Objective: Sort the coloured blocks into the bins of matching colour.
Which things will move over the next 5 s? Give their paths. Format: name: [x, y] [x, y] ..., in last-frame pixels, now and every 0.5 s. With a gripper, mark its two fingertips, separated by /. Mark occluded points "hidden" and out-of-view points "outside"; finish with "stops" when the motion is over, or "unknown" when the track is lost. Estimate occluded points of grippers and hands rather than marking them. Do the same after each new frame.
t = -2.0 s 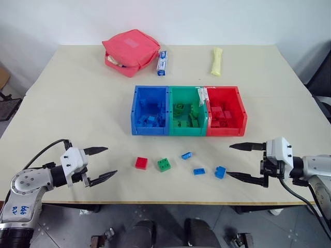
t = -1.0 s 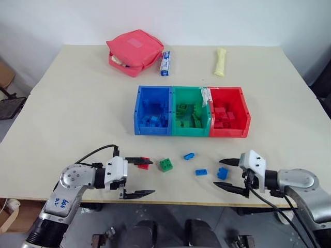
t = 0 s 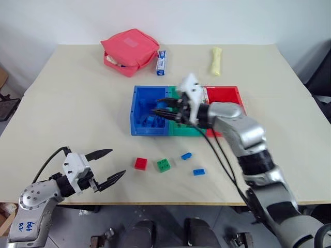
large blue block: [160, 105] [144, 118] [144, 118] [146, 117] [145, 118] [142, 118] stops
small flat blue block: [199, 172] [197, 171] [197, 171] [199, 171] [198, 169] [169, 139] [139, 111] stops
small narrow blue block: [186, 156] [184, 155] [184, 155] [186, 155] [185, 155] [183, 156] [183, 156] [182, 155] [182, 155] [182, 149] [168, 124]
left gripper: [113, 150]/[126, 170] [122, 149]/[134, 171] [149, 152]/[153, 179] [146, 152]/[150, 177] [138, 151]/[144, 176] [125, 144]/[136, 167] [112, 143]/[127, 162] [135, 146]/[143, 169] [141, 147]/[146, 172] [135, 148]/[143, 172] [120, 138]/[134, 157]
right gripper: [157, 100]/[152, 111] [174, 107]/[163, 125] [231, 139]/[223, 161] [199, 155]/[196, 179] [195, 164]/[194, 174] [176, 132]/[171, 144] [158, 96]/[147, 115] [216, 144]/[211, 166] [201, 143]/[199, 164] [182, 143]/[182, 153] [174, 121]/[173, 130]

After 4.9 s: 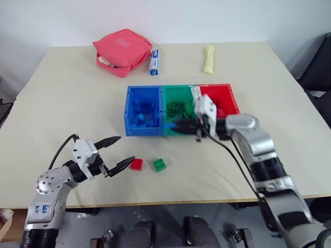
large blue block: [140, 118] [140, 118] [140, 118] [144, 117] [147, 117] hidden hidden [144, 117] [145, 117] [147, 116] hidden
small flat blue block: [137, 110] [137, 110] [137, 110] [142, 109] [144, 109] hidden hidden [142, 109] [143, 109] [145, 108] hidden
small narrow blue block: [171, 126] [155, 118] [142, 113] [146, 112] [149, 112] hidden hidden [146, 112] [147, 112] [149, 111] hidden
green block: [159, 165] [159, 165] [159, 165] [162, 164] [164, 161] [184, 117] [184, 113] [181, 114] [182, 115] [184, 115] [186, 115]
red block: [137, 164] [137, 164] [137, 164] [140, 163] [142, 163] [144, 162] [142, 162] [140, 163] [140, 163] [143, 162] [186, 123]
left gripper: [122, 137]/[135, 157] [116, 139]/[129, 158] [110, 142]/[122, 161] [148, 146]/[156, 168] [161, 153]/[167, 167] [180, 112]/[190, 123] [189, 96]/[200, 111] [131, 126]/[139, 148] [130, 144]/[133, 167] [141, 154]/[141, 171] [182, 118]/[187, 131]
right gripper: [172, 122]/[171, 129] [181, 118]/[178, 134] [198, 126]/[193, 150] [218, 146]/[215, 173] [224, 151]/[218, 179] [256, 132]/[236, 151] [270, 130]/[245, 144] [226, 134]/[216, 159] [210, 147]/[209, 174] [211, 155]/[210, 182] [252, 142]/[237, 162]

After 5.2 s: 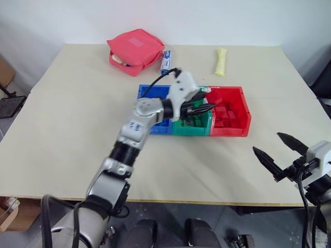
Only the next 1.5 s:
red block: [214, 97] [219, 107] [220, 119] [221, 119]
left gripper: [208, 92]/[216, 105] [212, 92]/[220, 108] [173, 111]/[179, 135] [133, 141]/[138, 164]
right gripper: [277, 133]/[253, 147] [276, 133]/[248, 146] [249, 133]/[230, 152] [222, 139]/[214, 164]

